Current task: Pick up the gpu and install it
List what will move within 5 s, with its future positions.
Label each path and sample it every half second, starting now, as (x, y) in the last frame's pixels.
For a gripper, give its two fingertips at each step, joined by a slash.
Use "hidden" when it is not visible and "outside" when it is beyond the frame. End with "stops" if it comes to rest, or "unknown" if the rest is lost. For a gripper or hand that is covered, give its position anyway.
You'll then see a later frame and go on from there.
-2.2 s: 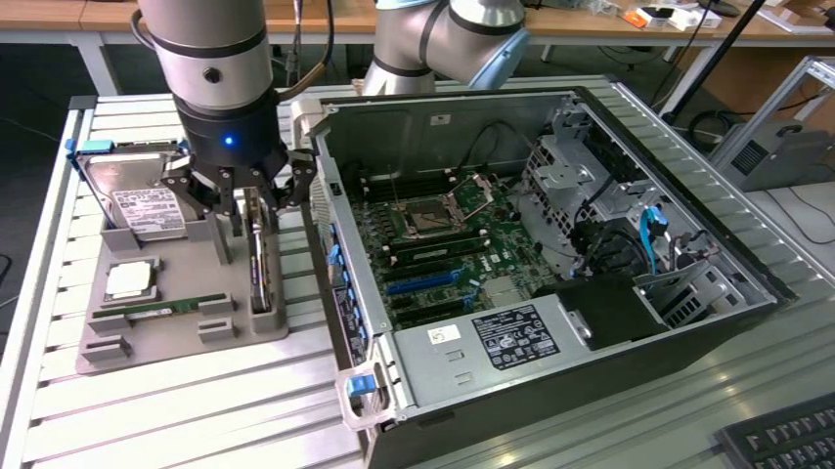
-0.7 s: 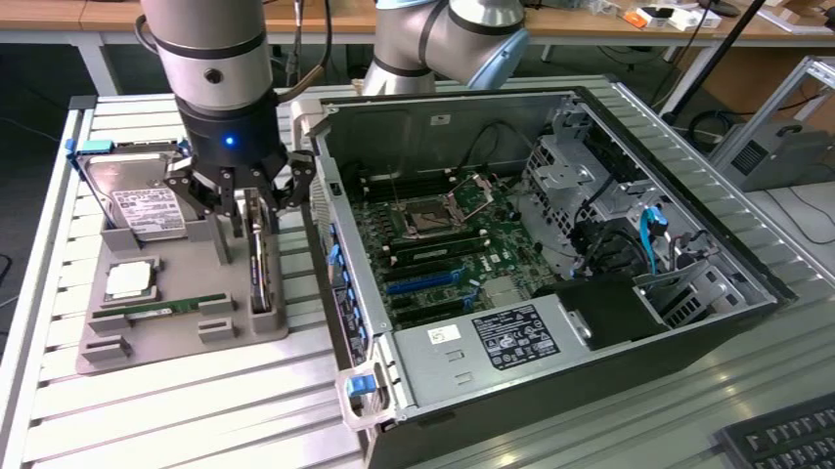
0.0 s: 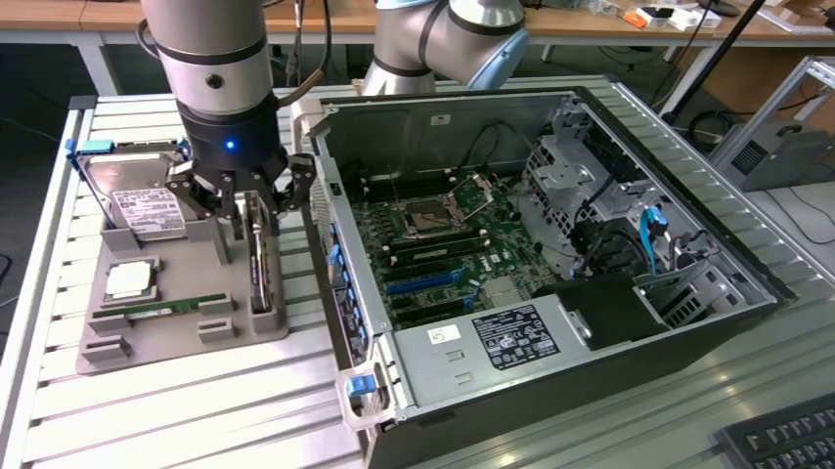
gripper: (273, 227)/(241, 231) (274, 229)/(242, 232) (274, 230)/(242, 234) (275, 234)/(243, 237) (272, 240)/(241, 243) (273, 243)/(242, 247) (273, 244)/(243, 247) (268, 245)/(247, 247) stops

